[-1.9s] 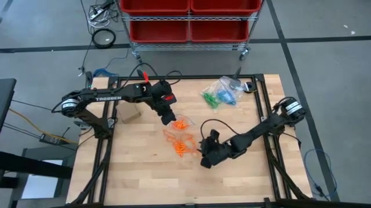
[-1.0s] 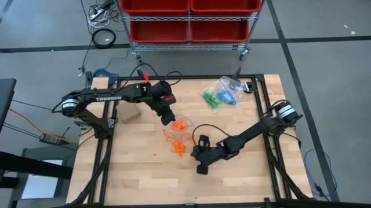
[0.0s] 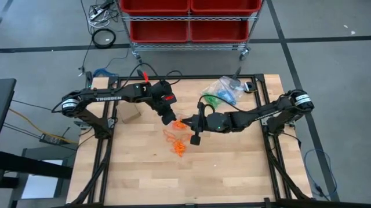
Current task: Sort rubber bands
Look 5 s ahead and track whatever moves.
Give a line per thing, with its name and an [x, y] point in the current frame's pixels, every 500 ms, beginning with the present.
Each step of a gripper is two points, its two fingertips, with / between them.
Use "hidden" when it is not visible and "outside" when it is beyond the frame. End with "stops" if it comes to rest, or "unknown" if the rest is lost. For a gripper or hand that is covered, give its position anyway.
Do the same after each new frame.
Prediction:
orange rubber band: [187, 138] [187, 138] [187, 138] [187, 138] [187, 138] [187, 138] [189, 138] [189, 142] [187, 134] [185, 126] [184, 122]
robot's right gripper: [181, 121]/[181, 121] [182, 126]/[182, 125] [189, 132]/[190, 127] [185, 125]/[186, 121] [187, 123]/[188, 119] [197, 145]/[197, 142] [191, 143]/[191, 142] [194, 144]/[194, 144] [188, 140]/[188, 140] [186, 124]/[186, 124] [187, 123]/[187, 122]

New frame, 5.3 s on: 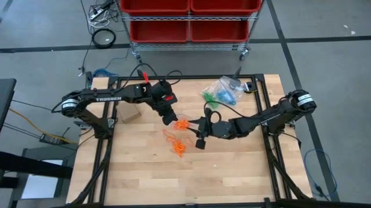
orange rubber band: [190, 142] [190, 142] [189, 142] [189, 142] [191, 146] [185, 127] [184, 121] stops
robot's right gripper: [187, 128]/[188, 123] [197, 145]/[198, 140] [192, 145]/[193, 140] [190, 144]/[190, 144] [190, 145]/[190, 145] [186, 127]/[186, 127] [185, 119]/[185, 119] [186, 124]/[187, 120] [191, 145]/[192, 139] [183, 155]/[183, 151] [182, 153]/[182, 153]

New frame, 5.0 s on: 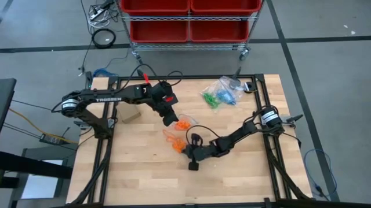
orange rubber band: [180, 149] [187, 146] [188, 142] [184, 136] [181, 125] [184, 124] [186, 125] stops
orange rubber band: [180, 150] [188, 150] [195, 155] [194, 158] [194, 158] [194, 158] [194, 158] [193, 158] [193, 158] [194, 154] [195, 148]
robot's right gripper: [182, 153]/[182, 153] [189, 144]/[189, 144] [193, 143]/[193, 143] [184, 139]/[184, 139] [182, 128]/[182, 128] [184, 128]/[184, 128] [191, 130]/[192, 125] [198, 144]/[198, 139] [199, 161]/[199, 156] [198, 158]/[198, 157] [193, 151]/[193, 151]

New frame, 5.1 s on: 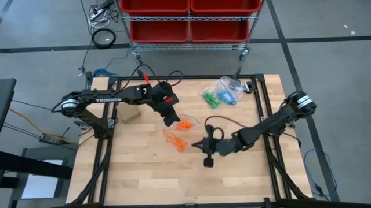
orange rubber band: [195, 146] [191, 128] [189, 124] [187, 123] [186, 123] stops
robot's right gripper: [192, 146]/[192, 146] [188, 123]/[188, 123] [191, 124]/[191, 124] [191, 127]/[193, 122] [195, 149]/[195, 142] [188, 152]/[189, 147] [182, 150]/[183, 145] [184, 148]/[184, 144] [181, 147]/[181, 147] [182, 149]/[182, 149] [180, 151]/[181, 147]

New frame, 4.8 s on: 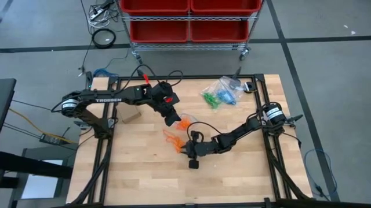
orange rubber band: [180, 144] [178, 144] [180, 145] [184, 146] [190, 145] [195, 145] stops
orange rubber band: [179, 148] [177, 148] [179, 148] [184, 148] [189, 148] [194, 147] [196, 148] [198, 149] [198, 147] [196, 148] [196, 150]
orange rubber band: [177, 142] [176, 142] [177, 143] [179, 145] [183, 146] [186, 147] stops
robot's right gripper: [180, 152]/[181, 149] [180, 153]/[180, 149] [177, 150]/[177, 149] [183, 145]/[183, 145] [191, 144]/[191, 144] [198, 145]/[198, 145] [204, 149]/[205, 147] [205, 150]/[205, 150] [203, 146]/[203, 145] [202, 148]/[202, 145] [200, 144]/[200, 141]

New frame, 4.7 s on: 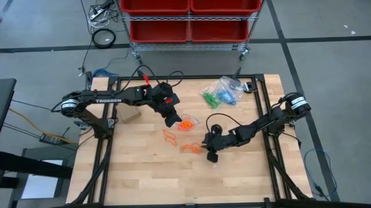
orange rubber band: [197, 146] [197, 145] [197, 144] [192, 133] [186, 121] [186, 122] [187, 123] stops
robot's right gripper: [201, 147]/[202, 144] [197, 147]/[198, 144] [199, 142]/[199, 142] [198, 132]/[198, 132] [186, 117]/[186, 117] [187, 120]/[187, 120] [193, 131]/[195, 125] [203, 150]/[204, 145] [202, 154]/[203, 149] [194, 153]/[194, 152] [194, 146]/[194, 146]

